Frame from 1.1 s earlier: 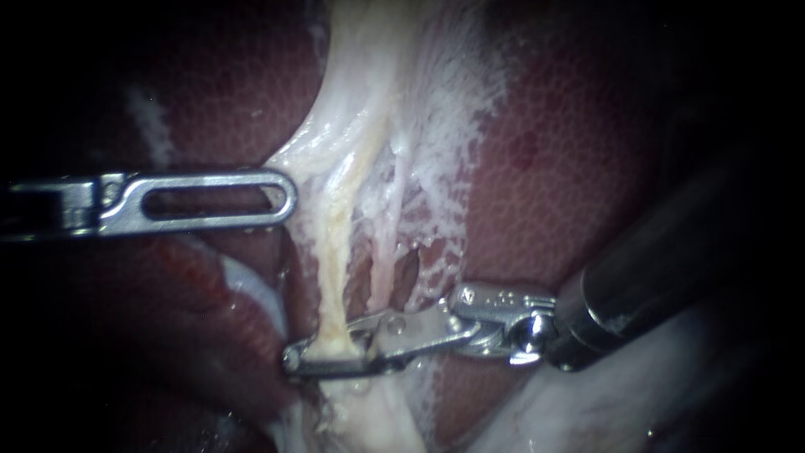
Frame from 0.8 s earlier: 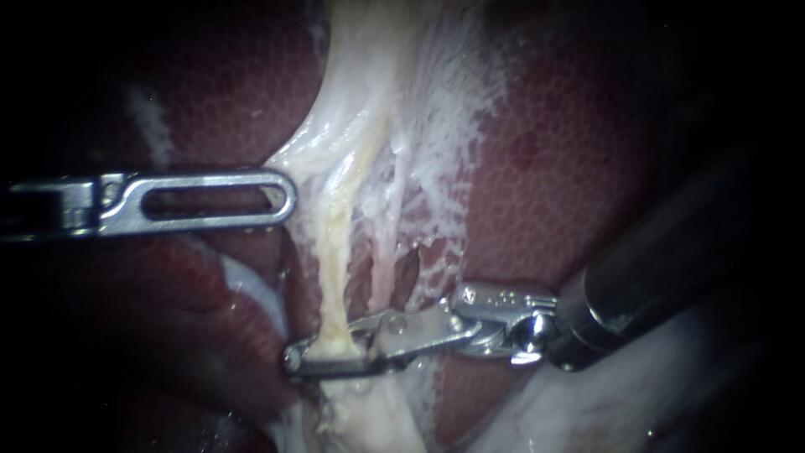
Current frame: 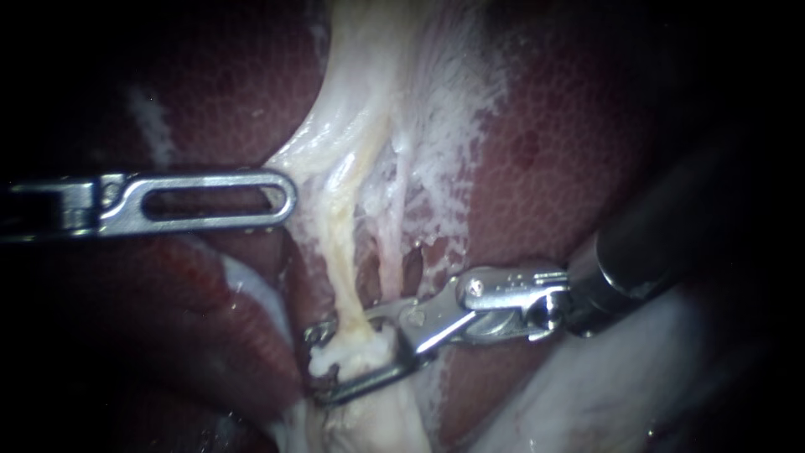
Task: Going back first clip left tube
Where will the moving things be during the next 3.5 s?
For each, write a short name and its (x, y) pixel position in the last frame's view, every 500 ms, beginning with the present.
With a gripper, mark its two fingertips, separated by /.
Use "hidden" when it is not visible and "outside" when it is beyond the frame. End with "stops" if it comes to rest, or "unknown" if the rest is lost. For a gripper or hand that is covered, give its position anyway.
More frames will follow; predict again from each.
yellowish tube (cystic duct): (338, 242) (338, 242) (338, 242) (339, 242) (339, 242) (348, 243) (370, 246) (376, 247)
pale gallbladder neck: (356, 101) (356, 101) (356, 101) (356, 101) (356, 101) (359, 103) (367, 109) (370, 111)
left gripper: (297, 198)/(291, 201) (297, 198)/(291, 201) (297, 198)/(291, 201) (297, 198)/(291, 201) (298, 198)/(292, 201) (310, 206)/(304, 210) (341, 228)/(334, 231) (350, 234)/(343, 236)
right gripper: (307, 335)/(316, 398) (309, 322)/(324, 394) (377, 297)/(394, 377) (422, 266)/(440, 352) (467, 236)/(487, 327) (496, 215)/(516, 310) (500, 209)/(519, 304) (504, 211)/(522, 305)

